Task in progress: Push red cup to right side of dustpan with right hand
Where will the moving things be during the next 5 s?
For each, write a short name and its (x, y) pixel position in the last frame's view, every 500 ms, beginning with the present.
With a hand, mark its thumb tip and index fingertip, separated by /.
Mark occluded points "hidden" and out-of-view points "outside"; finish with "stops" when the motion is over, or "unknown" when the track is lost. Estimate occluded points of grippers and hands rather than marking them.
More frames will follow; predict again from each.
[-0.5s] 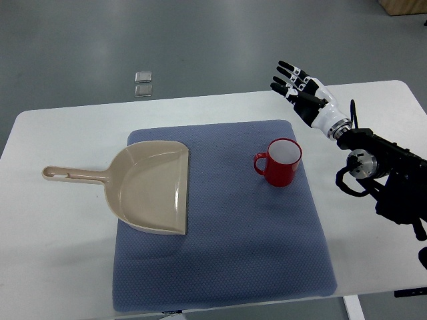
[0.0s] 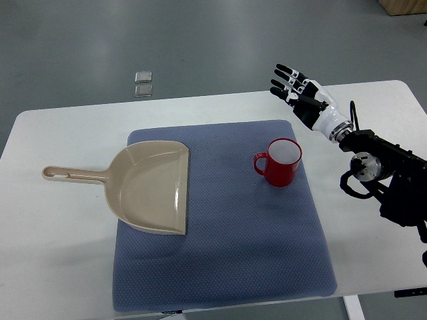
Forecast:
red cup: (280, 162) (280, 162) (280, 162) (280, 162) (280, 162) (280, 162) (280, 162) (275, 162) (266, 161) (258, 160) (249, 161)
right robot hand: (290, 101)/(275, 71) (289, 123)/(279, 92) (289, 146)/(283, 113) (288, 160)/(285, 125) (287, 161)/(284, 126) (286, 161)/(283, 126) (285, 164)/(282, 128) (277, 164)/(275, 128) (264, 162)/(263, 127) (251, 160)/(251, 125) (240, 163)/(241, 128)

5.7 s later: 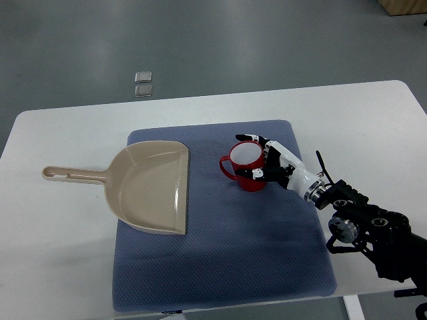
red cup: (246, 166) (237, 169) (227, 173) (221, 174) (221, 174) (220, 175) (218, 174) (216, 174) (214, 176) (213, 177) (218, 181)
right robot hand: (236, 173)/(236, 137) (224, 177)/(224, 140) (212, 180)/(213, 144) (205, 182)/(206, 145) (204, 181)/(205, 143) (203, 183)/(203, 145) (199, 180)/(199, 141) (196, 178)/(196, 140) (199, 179)/(198, 141) (220, 156)/(220, 121) (275, 119)/(276, 89)

